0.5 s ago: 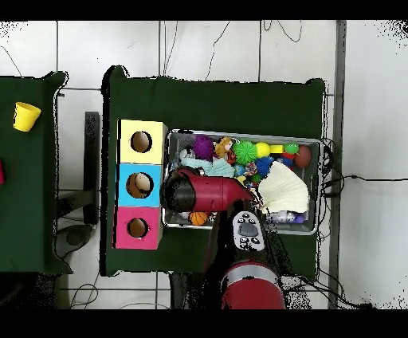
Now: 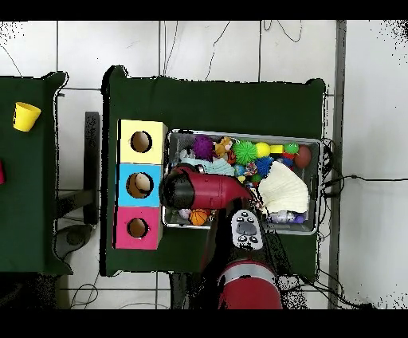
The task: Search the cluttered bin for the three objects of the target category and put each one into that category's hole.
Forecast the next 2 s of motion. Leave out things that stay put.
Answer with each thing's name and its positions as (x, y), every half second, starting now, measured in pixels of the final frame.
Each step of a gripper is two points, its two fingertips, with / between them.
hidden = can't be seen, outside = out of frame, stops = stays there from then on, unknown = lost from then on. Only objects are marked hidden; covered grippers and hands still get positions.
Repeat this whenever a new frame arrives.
gripper: (185, 167)/(196, 166) (179, 166)/(191, 164) (175, 165)/(187, 163) stops

